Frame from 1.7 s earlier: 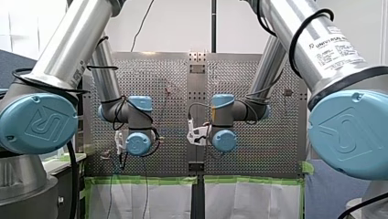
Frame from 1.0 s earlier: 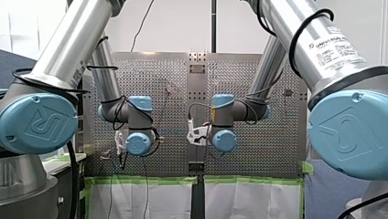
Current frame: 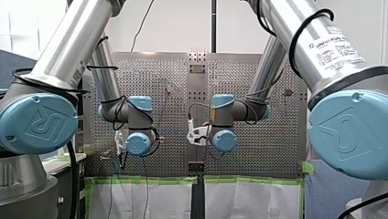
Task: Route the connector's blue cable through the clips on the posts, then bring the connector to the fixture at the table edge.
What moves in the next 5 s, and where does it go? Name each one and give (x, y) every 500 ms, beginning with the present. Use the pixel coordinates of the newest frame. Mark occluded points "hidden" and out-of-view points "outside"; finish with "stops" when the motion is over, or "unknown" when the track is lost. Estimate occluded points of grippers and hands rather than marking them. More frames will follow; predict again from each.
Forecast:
robot's right gripper: (208, 129) (208, 129) (208, 129) (208, 129) (208, 129) (208, 129) (208, 129) (208, 129) (208, 129) (208, 129) (210, 141)

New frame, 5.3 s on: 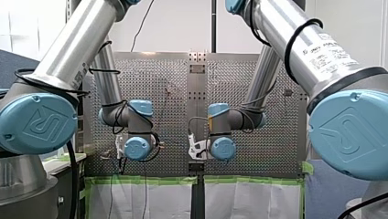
blue cable with connector: (145, 169) (148, 165) (152, 160) (156, 151) (156, 149) (150, 148) (144, 146) (137, 145) stops
robot's left gripper: (154, 139) (160, 130) (159, 117) (160, 96) (159, 90) (155, 90) (149, 91) (145, 89) (146, 90) stops
robot's right gripper: (211, 146) (210, 137) (209, 117) (208, 98) (210, 94) (210, 89) (208, 91) (208, 89) (208, 90) (211, 91) (213, 91)

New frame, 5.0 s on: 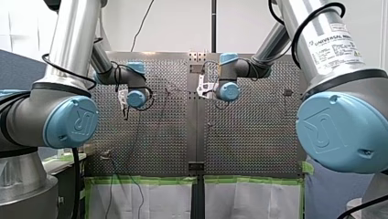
blue cable with connector: (136, 145) (137, 145) (138, 144) (140, 143) (140, 143) (143, 144) (145, 144) (148, 145) (154, 146) (157, 146) (157, 146)
robot's left gripper: (148, 93) (149, 90) (151, 92) (151, 90) (150, 91) (150, 95) (154, 99) (156, 97) (159, 95) stops
robot's right gripper: (213, 91) (215, 92) (219, 91) stops

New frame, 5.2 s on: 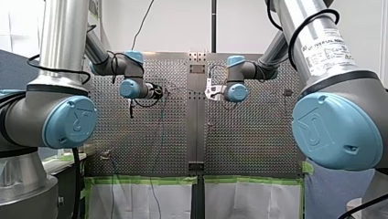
robot's left gripper: (161, 93) (162, 92) (162, 92) (163, 91) (171, 86) (181, 88) (187, 90) (179, 89) (174, 91) stops

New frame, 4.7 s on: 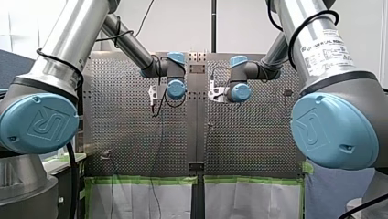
blue cable with connector: (160, 146) (160, 146) (160, 146) (160, 146) (159, 146) (156, 146) (152, 146) stops
robot's left gripper: (175, 93) (176, 90) (175, 90) (175, 90) (178, 93) (181, 101) (184, 107) (187, 113) (188, 120) stops
robot's right gripper: (223, 97) (223, 97) (223, 97) (223, 97) (223, 98) (225, 103) (229, 108) (232, 114) (237, 118) (241, 121) (241, 128)

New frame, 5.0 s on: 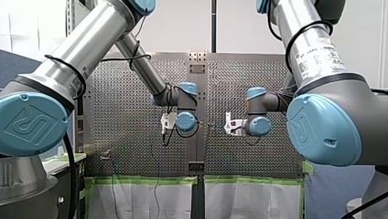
robot's left gripper: (190, 122) (191, 126) (193, 130) (195, 128) (198, 129) (198, 129) (199, 126) (199, 127) (198, 125) stops
robot's right gripper: (241, 128) (242, 130) (243, 130) (248, 129) (249, 128) (252, 128) (253, 128) (254, 127) (254, 126) (255, 125) (256, 123)

